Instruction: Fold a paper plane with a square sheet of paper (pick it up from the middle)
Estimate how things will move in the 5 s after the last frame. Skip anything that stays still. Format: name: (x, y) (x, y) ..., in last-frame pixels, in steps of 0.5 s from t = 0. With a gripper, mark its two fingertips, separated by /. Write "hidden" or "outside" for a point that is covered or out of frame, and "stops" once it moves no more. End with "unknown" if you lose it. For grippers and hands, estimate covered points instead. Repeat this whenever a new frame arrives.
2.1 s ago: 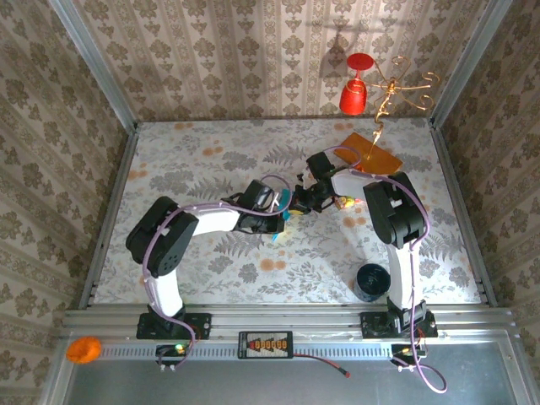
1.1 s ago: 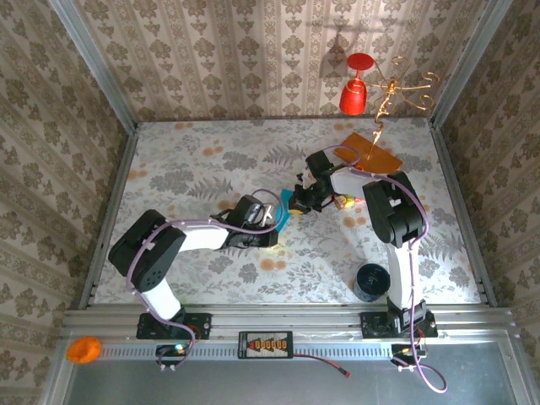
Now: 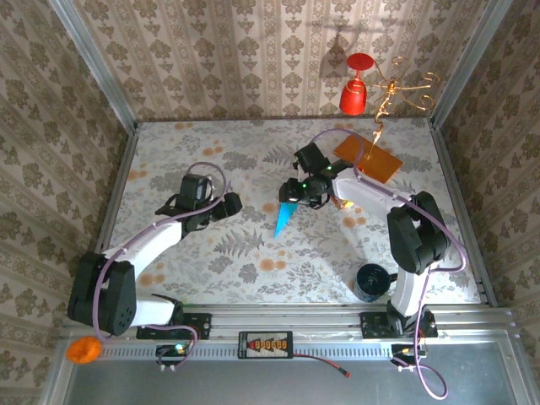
blue paper plane: (284, 208) (284, 208) (285, 208) (282, 205) (276, 200) (270, 194) (262, 208) (262, 216) (265, 216) (268, 213) (271, 212)
robot's left gripper: (217, 210)/(238, 203) (206, 213)/(231, 205) (207, 217)/(232, 209) (209, 215)/(234, 208) (208, 215)/(233, 208) (201, 212)/(225, 201) (207, 213)/(228, 201) (232, 222)/(253, 213) (246, 216)/(254, 212) (253, 211)/(253, 211) (253, 209)/(254, 209)
robot's right gripper: (284, 199)/(297, 200) (280, 201)/(297, 202) (287, 202)/(301, 202) (295, 208)/(302, 208) (300, 203)/(303, 204) (284, 194)/(285, 194) (262, 204)/(263, 204) (277, 211)/(278, 212) (276, 212)/(278, 212) (282, 211)/(283, 212) (288, 209)/(288, 209)

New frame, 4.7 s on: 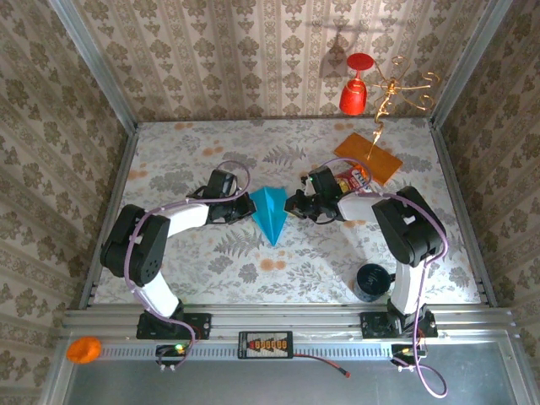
blue paper plane: (270, 212) (271, 212) (272, 213) (272, 213) (272, 213) (273, 213) (273, 213) (269, 199) (267, 181) stops
robot's left gripper: (254, 210)/(254, 209) (251, 212)/(255, 210) (251, 211)/(264, 207) (267, 220)/(279, 218) (268, 222)/(284, 220) (269, 224)/(283, 223) (272, 225)/(277, 225) (267, 216)/(270, 216) (264, 191)/(265, 192) stops
robot's right gripper: (285, 208)/(286, 208) (288, 208)/(288, 209) (287, 208)/(288, 208) (287, 209)/(288, 209) (287, 210)/(287, 210) (287, 210)/(288, 210) (285, 209)/(289, 211) (298, 194)/(308, 200) (312, 195)/(323, 201) (316, 195)/(326, 201) (317, 196)/(327, 202)

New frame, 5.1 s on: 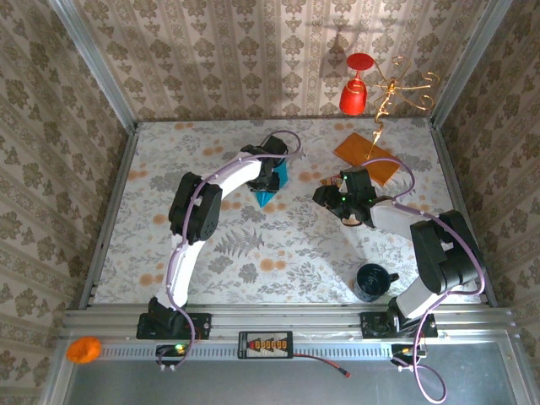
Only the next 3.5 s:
robot's left gripper: (260, 189)/(269, 190) (259, 187)/(270, 186) (258, 181)/(271, 180) (211, 168)/(236, 163) (141, 206)/(171, 194) (141, 206)/(170, 198) (160, 200)/(189, 197) (159, 191)/(189, 188)
robot's right gripper: (317, 196)/(327, 202) (316, 196)/(326, 203) (318, 195)/(328, 201) (342, 175)/(362, 183) (385, 180)/(416, 191) (382, 187)/(412, 195) (367, 190)/(396, 192) (367, 188)/(396, 191)

